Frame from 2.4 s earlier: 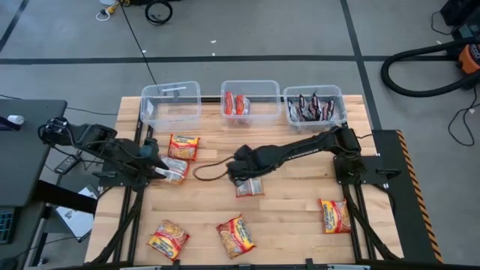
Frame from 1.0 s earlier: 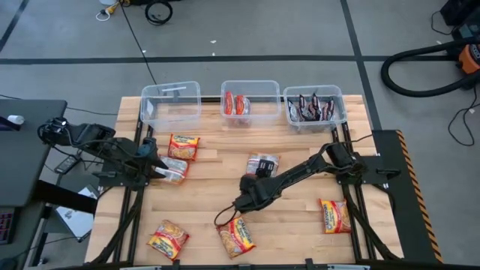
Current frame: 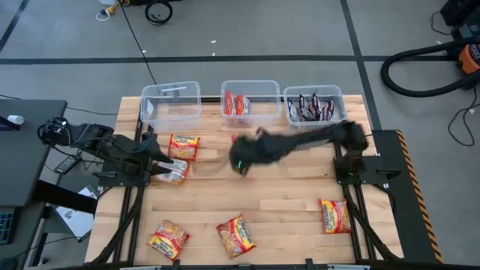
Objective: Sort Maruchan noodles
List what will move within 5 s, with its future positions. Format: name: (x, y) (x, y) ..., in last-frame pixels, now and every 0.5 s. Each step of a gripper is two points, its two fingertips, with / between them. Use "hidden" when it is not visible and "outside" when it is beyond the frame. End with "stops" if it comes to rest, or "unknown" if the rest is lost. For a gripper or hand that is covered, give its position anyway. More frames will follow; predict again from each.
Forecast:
orange and white noodle packet: (245, 143) (251, 100) (251, 100) stops
orange and white noodle packet: (172, 170) (172, 170) (172, 170) (172, 170) (172, 170) (172, 170) (172, 170) (174, 172) (178, 178) (183, 183) (211, 182)
robot's left gripper: (174, 163)/(173, 171) (177, 156)/(177, 165) (177, 156)/(177, 164) (181, 158)/(181, 167) (175, 153)/(175, 162) (166, 161)/(166, 170) (162, 169)/(164, 177) (171, 176)/(174, 183) (188, 175)/(189, 183) (162, 175)/(166, 180) (219, 181)/(220, 186)
robot's right gripper: (246, 150)/(246, 150) (257, 88)/(258, 88) (252, 100)/(252, 100) (252, 102)/(252, 102) (249, 102)/(251, 102) (247, 93)/(251, 92) (234, 112)/(238, 109) (225, 134)/(228, 131) (224, 135)/(226, 132) (224, 141)/(226, 137) (223, 151)/(226, 148)

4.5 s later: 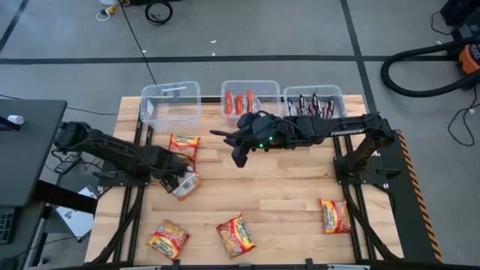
orange and white noodle packet: (183, 183) (211, 182) hidden (229, 178) (235, 178) (234, 178) (228, 168) (245, 123) (261, 99) (263, 102) (265, 104)
robot's left gripper: (162, 175)/(166, 180) (219, 181)/(220, 186) (190, 164)/(192, 170) (182, 158)/(182, 165) (175, 155)/(175, 161) (175, 155)/(175, 161) (176, 154)/(175, 160) (177, 149)/(177, 155) (177, 147)/(177, 153) (175, 148)/(174, 155) (177, 149)/(178, 157)
robot's right gripper: (224, 141)/(226, 137) (223, 151)/(226, 148) (212, 192)/(214, 186) (233, 193)/(235, 185) (238, 192)/(239, 185) (237, 194)/(237, 183) (233, 185)/(233, 184) (240, 112)/(241, 111) (257, 86)/(258, 86) (263, 101)/(264, 100) (265, 104)/(268, 103)

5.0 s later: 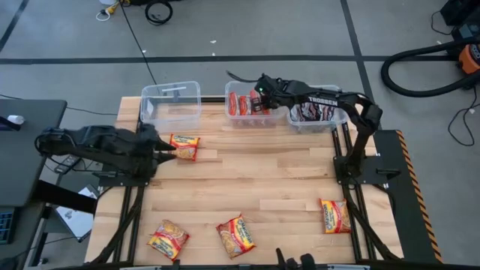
yellow and red noodle packet: (184, 147) (184, 147) (184, 147) (183, 150) (178, 162) (172, 174) (168, 183) (172, 179) (164, 142) (152, 98) (168, 98)
robot's left gripper: (177, 149)/(178, 157) (174, 143)/(180, 148) (179, 144)/(186, 146) (186, 154)/(192, 157) (173, 175)/(176, 181) (172, 170)/(179, 171) (172, 175)/(180, 173) (180, 172)/(181, 172) (188, 143)/(188, 143) (153, 102)/(153, 102) (175, 95)/(175, 95)
robot's right gripper: (265, 104)/(268, 103) (250, 95)/(258, 91) (249, 111)/(256, 105) (248, 110)/(255, 104) (247, 113)/(253, 107) (249, 104)/(255, 97) (246, 98)/(250, 88) (248, 93)/(252, 84) (251, 90)/(255, 81) (253, 103)/(257, 94) (251, 126)/(255, 117)

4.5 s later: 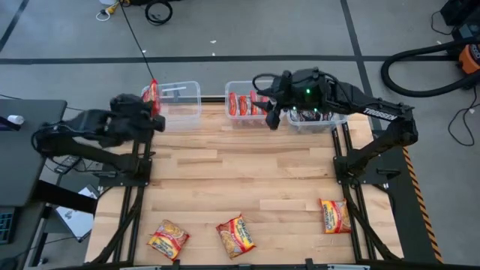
yellow and red noodle packet: (152, 98) (168, 98) (183, 98) (192, 103) (195, 106) (198, 106) (200, 109) stops
clear plastic bin: (171, 106) (171, 106) (171, 106) (171, 108) (174, 109) (179, 110) stops
robot's left gripper: (153, 102)/(153, 102) (175, 95)/(175, 95) (185, 93)/(185, 93) (190, 104)/(191, 104) (193, 112)/(193, 112) (198, 105)/(198, 105) (201, 110)/(201, 110) (203, 115)/(204, 115) (202, 111)/(204, 110) (200, 106)/(201, 106) (198, 142)/(197, 142)
robot's right gripper: (253, 103)/(257, 94) (251, 126)/(255, 117) (257, 150)/(261, 141) (257, 147)/(262, 139) (255, 134)/(260, 127) (255, 134)/(260, 127) (255, 134)/(260, 127) (254, 136)/(259, 129) (254, 137)/(260, 130) (255, 138)/(261, 129) (252, 161)/(257, 153)

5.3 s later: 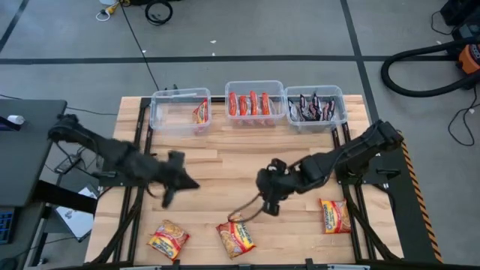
yellow and red noodle packet: (235, 236) (235, 236) (235, 236) (235, 236) (235, 237) (231, 241) (227, 244) (226, 240) (217, 207) (195, 142) (185, 105)
robot's left gripper: (200, 186)/(200, 186) (228, 220)/(228, 222) (246, 224)/(243, 230) (248, 230)/(242, 237) (248, 225)/(244, 232) (240, 227)/(235, 235) (236, 230)/(231, 238) (236, 236)/(232, 241) (229, 202)/(229, 202) (194, 115)/(194, 115) (182, 95)/(182, 95)
robot's right gripper: (258, 195)/(260, 185) (294, 192)/(295, 181) (306, 196)/(307, 184) (314, 203)/(314, 187) (314, 204)/(316, 188) (316, 208)/(318, 192) (315, 207)/(317, 192) (315, 207)/(317, 191) (316, 199)/(317, 184) (303, 183)/(307, 168) (291, 167)/(298, 155)

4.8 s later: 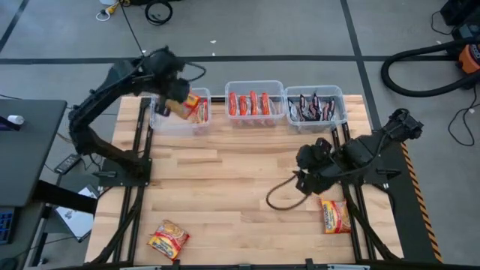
yellow and red noodle packet: (200, 112) (204, 112) (208, 112) (211, 112) stops
yellow and red noodle packet: (182, 103) (189, 106) (196, 110) (203, 113) (205, 113) (205, 113) (204, 113) (202, 115) stops
yellow and red noodle packet: (336, 216) (336, 216) (336, 216) (336, 216) (336, 216) (336, 216) (336, 216) (336, 216) (336, 216) (332, 217) (310, 210)
clear plastic bin: (181, 111) (184, 112) (187, 113) (190, 115) stops
robot's left gripper: (183, 94)/(183, 94) (189, 97)/(189, 97) (199, 108)/(199, 108) (208, 110)/(208, 110) (213, 112)/(212, 113) (212, 112)/(212, 112) (214, 107)/(210, 112) (211, 104)/(211, 113) (214, 125)/(216, 134) (213, 141)/(215, 150) (213, 143)/(216, 152)
robot's right gripper: (295, 173)/(301, 160) (290, 166)/(297, 154) (293, 173)/(300, 161) (293, 173)/(300, 161) (293, 173)/(300, 161) (293, 170)/(300, 158) (297, 172)/(305, 160) (302, 185)/(307, 171) (320, 210)/(321, 196) (329, 224)/(333, 211) (294, 214)/(299, 203)

